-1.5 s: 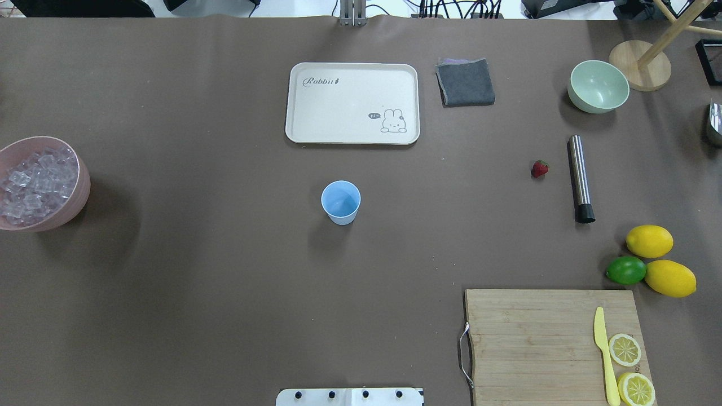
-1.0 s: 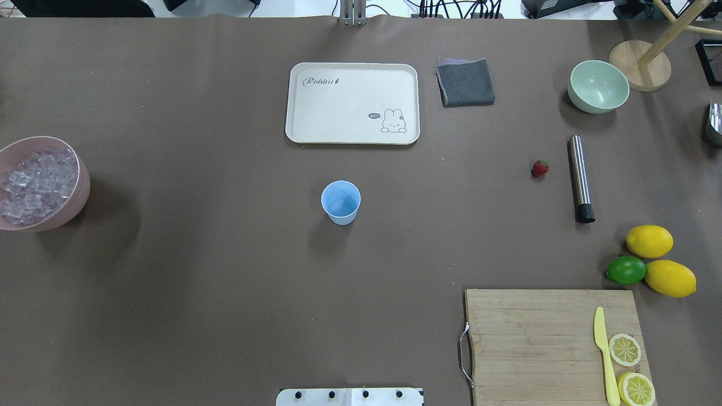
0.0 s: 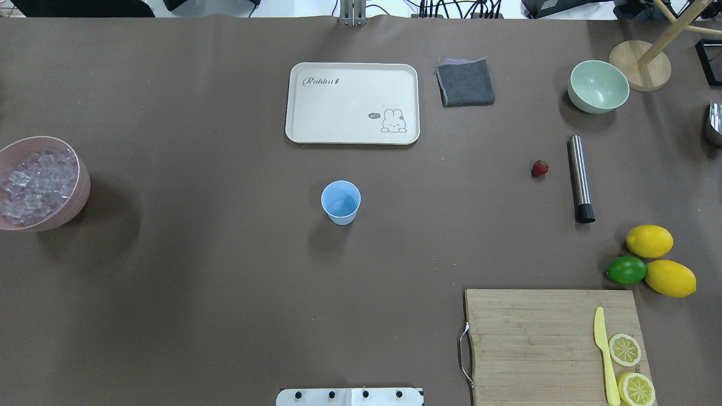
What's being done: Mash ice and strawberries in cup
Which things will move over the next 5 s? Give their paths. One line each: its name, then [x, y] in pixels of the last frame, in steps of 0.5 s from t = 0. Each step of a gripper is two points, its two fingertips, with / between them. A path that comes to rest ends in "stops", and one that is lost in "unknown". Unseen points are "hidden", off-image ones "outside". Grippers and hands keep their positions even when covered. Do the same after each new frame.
robot's left gripper: outside outside outside outside outside outside outside/[11, 171] outside/[36, 184] [3, 198]/[48, 189] [13, 202]/[49, 194] [25, 200]/[38, 197]

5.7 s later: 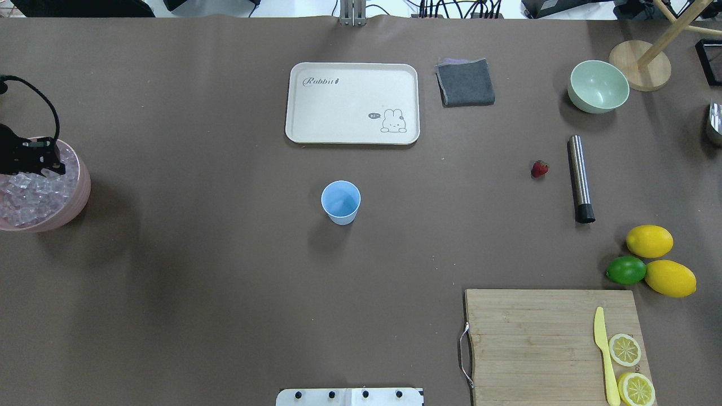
clear ice cube: [52, 174] [146, 179] [240, 184] [312, 189] [322, 197] [333, 204] [337, 208] stops
robot's left gripper: [52, 170]/[64, 167] [129, 139]/[141, 137] [249, 167]/[262, 166] [316, 183]/[328, 183] [324, 186]/[344, 186] [267, 155]/[309, 160] [136, 117]/[173, 140] [27, 140]/[67, 162] outside/[39, 192] outside/[36, 195] [6, 206]/[49, 200]

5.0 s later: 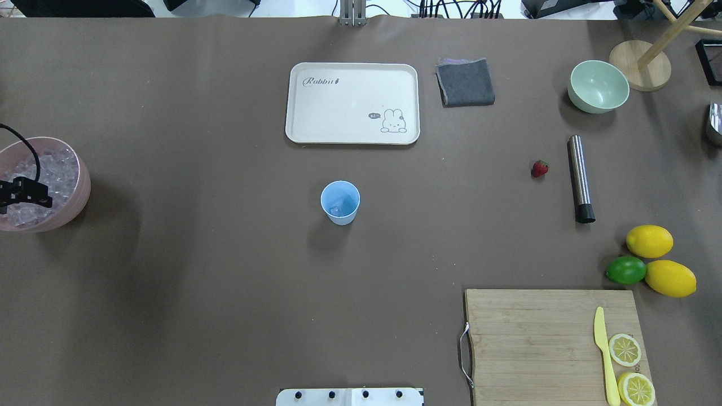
clear ice cube: [33, 213] [33, 213] [34, 214] [59, 195] [165, 172] [243, 175] [292, 190] [341, 205] stops
robot's left gripper: [7, 207]/[50, 201] [12, 212]/[47, 208] [27, 212]/[37, 210] [52, 196]/[62, 195] [154, 153]/[163, 152] [279, 171]/[289, 170] [327, 182]/[337, 181] [314, 181]/[348, 179] [235, 147]/[275, 153] [124, 126]/[162, 142] [35, 135]/[72, 158]
robot's right gripper: outside outside outside outside outside outside outside outside outside outside [688, 160]/[719, 151]

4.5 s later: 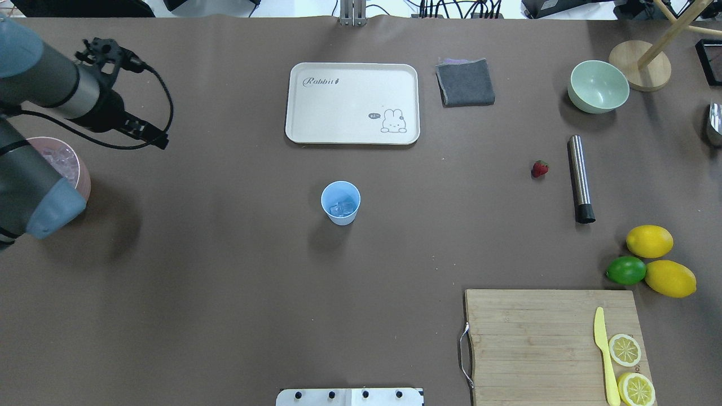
clear ice cube: hidden [19, 189] [19, 189] [19, 189] [19, 189] [34, 174] [97, 146] [214, 162] [302, 194] hidden hidden
robot's left gripper: [124, 126]/[162, 142] [35, 135]/[72, 158] outside/[33, 176] outside/[26, 182] [4, 170]/[21, 180] [20, 165]/[30, 171] [91, 130]/[102, 133] [214, 156]/[226, 156] [297, 193]/[310, 193] [332, 195]/[344, 195] [334, 191]/[357, 191]
robot's right gripper: outside [688, 160]/[719, 151] [674, 157]/[705, 147] [672, 154]/[704, 145] [672, 153]/[704, 144] [661, 146]/[694, 137] [611, 143]/[647, 134] [563, 145]/[599, 135] [545, 149]/[579, 137] [525, 159]/[560, 146] [520, 167]/[551, 154]

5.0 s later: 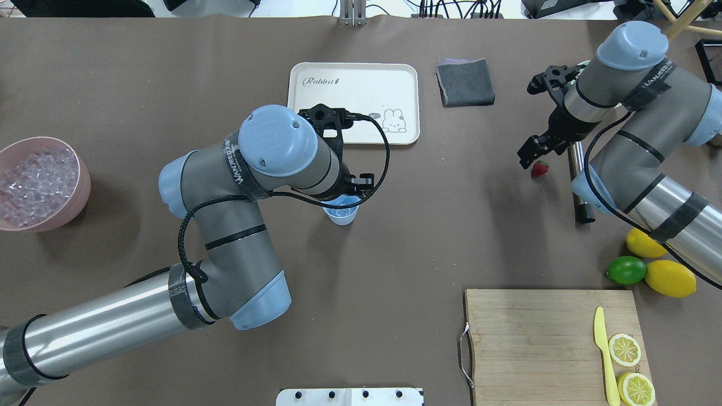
red strawberry: [539, 169] [539, 169] [540, 168] [523, 158] [477, 149] [405, 158] [337, 183] [333, 187] [338, 193] [343, 200] [343, 200]
robot's left gripper: [333, 190]/[360, 191] [326, 188]/[370, 189] [324, 183]/[368, 184] [275, 152]/[318, 155] [160, 132]/[201, 140] [65, 138]/[106, 148] outside/[16, 150] outside outside outside outside
robot's right gripper: [520, 167]/[551, 154] [522, 173]/[548, 162] [528, 177]/[543, 170] [513, 162]/[526, 157] [466, 154]/[480, 150] [392, 161]/[407, 159] [325, 185]/[343, 182] [320, 189]/[337, 186] [330, 201]/[358, 196] [367, 178]/[410, 173] [469, 148]/[511, 146]

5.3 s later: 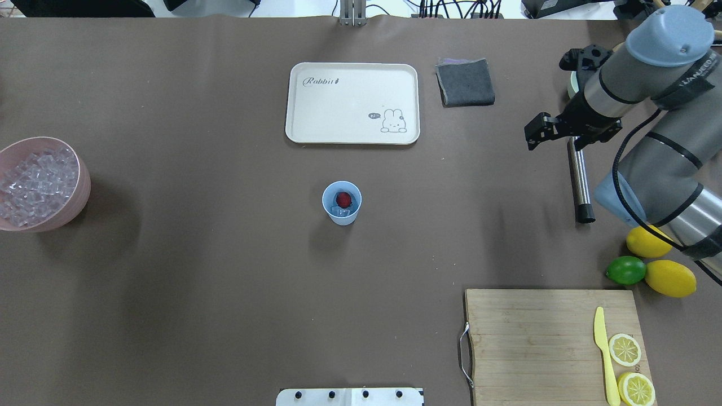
steel muddler with black tip: [581, 179] [581, 179] [577, 170] [573, 161] [569, 151] [498, 132] [421, 113] [360, 110] [341, 118] [338, 138] [337, 160]
robot's right gripper: [527, 149]/[570, 150] [553, 158]/[591, 159] [560, 160]/[589, 159] [569, 162]/[582, 162] [555, 137]/[567, 137] [496, 103]/[508, 101] [395, 89]/[408, 85] [338, 87]/[351, 80] [324, 95]/[338, 88] [320, 119]/[334, 112] [319, 145]/[332, 137]

